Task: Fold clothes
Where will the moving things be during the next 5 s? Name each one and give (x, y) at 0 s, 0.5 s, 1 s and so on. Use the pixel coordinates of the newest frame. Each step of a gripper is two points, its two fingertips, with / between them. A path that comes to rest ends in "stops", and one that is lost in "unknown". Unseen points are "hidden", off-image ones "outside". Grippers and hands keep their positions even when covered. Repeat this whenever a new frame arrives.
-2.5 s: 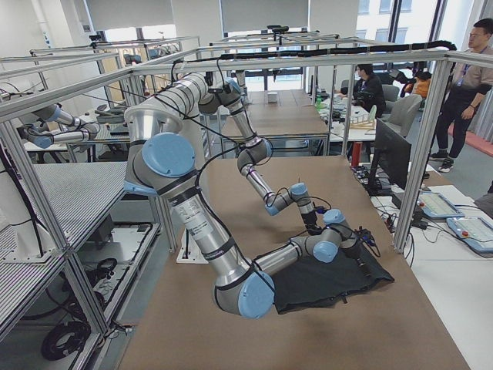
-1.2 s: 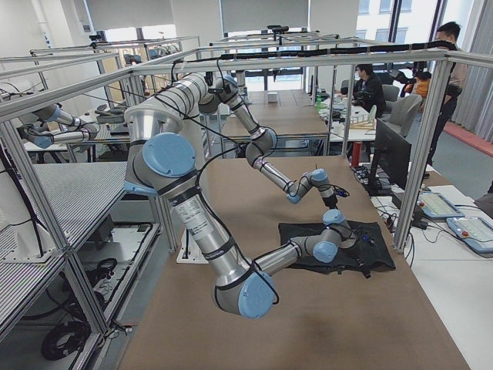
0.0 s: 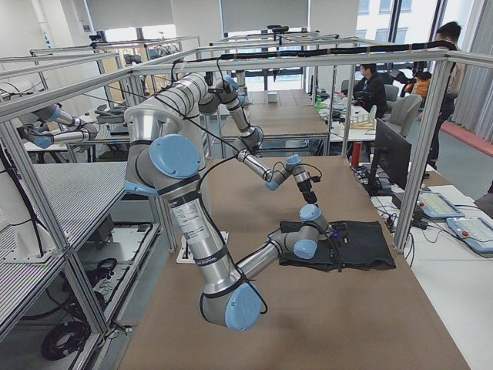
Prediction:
left gripper: (311, 205)/(317, 203) (298, 210)/(304, 208) (288, 217)/(295, 214) (281, 224)/(287, 223) stops
right gripper: (340, 271)/(342, 266) (331, 266)/(333, 261) (325, 263)/(327, 258) (322, 261)/(324, 256) stops

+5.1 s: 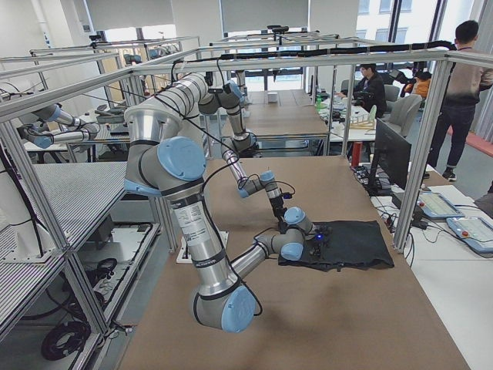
right gripper: (318, 261)/(320, 257) (318, 261)/(320, 257) (318, 261)/(320, 257) (318, 261)/(320, 257) (315, 262)/(317, 257) (300, 265)/(303, 261) (294, 267)/(297, 263) (296, 268)/(298, 264) stops

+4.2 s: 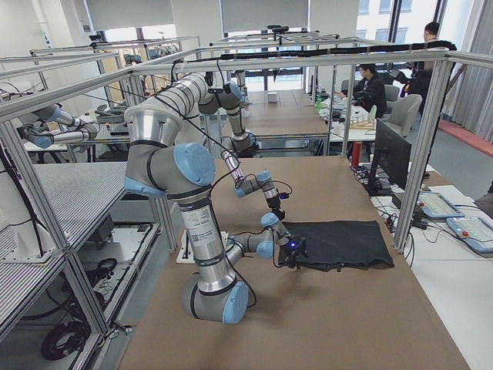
left gripper: (280, 224)/(285, 222) (280, 223)/(284, 222) (280, 223)/(284, 222) (280, 222)/(283, 222) (279, 219)/(281, 219) (279, 216)/(282, 216) (284, 216)/(286, 215) (291, 211)/(295, 209) (300, 203)/(306, 202) (319, 184)/(323, 183) (317, 158)/(320, 158)

